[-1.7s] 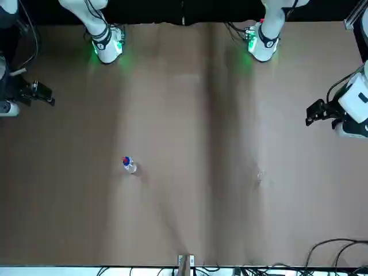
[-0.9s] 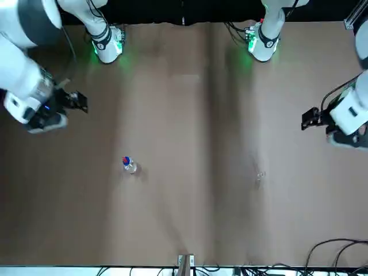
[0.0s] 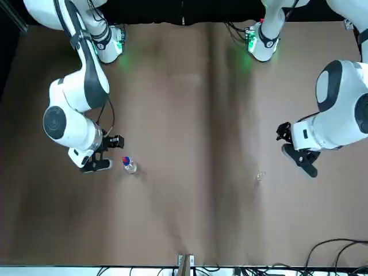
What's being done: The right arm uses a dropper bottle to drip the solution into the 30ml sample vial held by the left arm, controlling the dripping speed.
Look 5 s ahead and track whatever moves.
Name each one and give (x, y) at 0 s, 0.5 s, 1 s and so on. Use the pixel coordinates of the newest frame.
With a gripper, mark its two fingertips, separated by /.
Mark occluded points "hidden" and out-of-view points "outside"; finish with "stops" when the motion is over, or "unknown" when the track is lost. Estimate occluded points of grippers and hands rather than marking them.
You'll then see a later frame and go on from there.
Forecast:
left gripper: (123, 143)/(122, 148) (125, 149)/(124, 154) (127, 155)/(125, 160) (127, 157)/(125, 162) stops
right gripper: (277, 133)/(277, 140) (277, 144)/(279, 159) (277, 155)/(281, 179) (273, 161)/(277, 187) (268, 163)/(271, 188) (264, 164)/(266, 187) (259, 166)/(262, 189) (258, 167)/(260, 186) (258, 170)/(259, 183) stops

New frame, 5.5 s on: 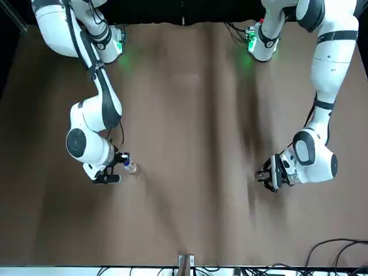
glass dropper with red bulb: (126, 161) (125, 159) (124, 158) (122, 156) (122, 154) (124, 151) (129, 147) (137, 142) (145, 137) (152, 134) (161, 132)
clear glass sample vial: (261, 176) (258, 178) (243, 174) (236, 170) hidden hidden hidden hidden hidden hidden hidden
left gripper: (127, 159)/(125, 162) (124, 156)/(122, 160) (122, 155)/(121, 158) (120, 153)/(119, 157) (120, 151)/(119, 154) (123, 147)/(121, 151) (127, 144)/(125, 147) (134, 139)/(132, 142) (142, 133)/(140, 137) (149, 130)/(148, 133) (158, 128)/(156, 131)
right gripper: (257, 172)/(258, 181) (253, 174)/(254, 183) (239, 170)/(239, 179) (224, 160)/(224, 169) (209, 149)/(210, 158) (197, 142)/(198, 150) (191, 138)/(191, 146) (188, 137)/(189, 145) stops

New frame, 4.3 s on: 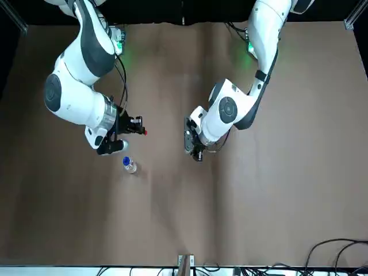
glass dropper with red bulb: (148, 135) (157, 133) (165, 131) (171, 134) (176, 137) (179, 139) (181, 138) (182, 137) (183, 136) stops
left gripper: (145, 131)/(144, 135) (154, 129)/(152, 132) (162, 126)/(161, 130) (168, 129)/(166, 132) (173, 132)/(171, 135) (176, 133)/(175, 137) (178, 133)/(177, 136) (180, 132)/(178, 136) (181, 132)/(180, 136) stops

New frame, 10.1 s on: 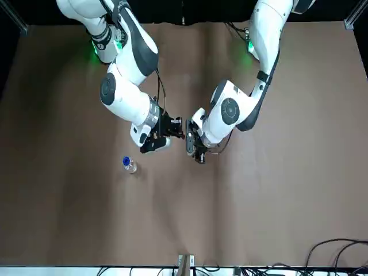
right gripper: (190, 139)/(190, 147) (195, 142)/(196, 151) (200, 146)/(201, 154) (203, 147)/(204, 156) (196, 142)/(196, 151) (188, 137)/(189, 146) stops

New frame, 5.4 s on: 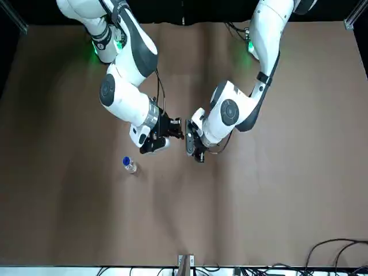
glass dropper with red bulb: (185, 140) (185, 140) (185, 140) (185, 140) (185, 140) (182, 144) (159, 149) (129, 156) (116, 160) (120, 157) (122, 155)
left gripper: (184, 136)/(182, 139) (184, 136)/(182, 139) (183, 136)/(182, 139) (183, 136)/(182, 139) (183, 136)/(181, 140) (179, 139)/(177, 142) (155, 145)/(154, 149) (126, 153)/(125, 157) (113, 156)/(112, 160) (118, 154)/(116, 157) (120, 151)/(119, 155)
right gripper: (189, 138)/(190, 147) (189, 138)/(190, 147) (189, 138)/(190, 147) (189, 138)/(190, 147) (189, 138)/(190, 147) (190, 139)/(190, 148) (199, 147)/(200, 155) (223, 161)/(224, 170) (236, 167)/(236, 176) stops

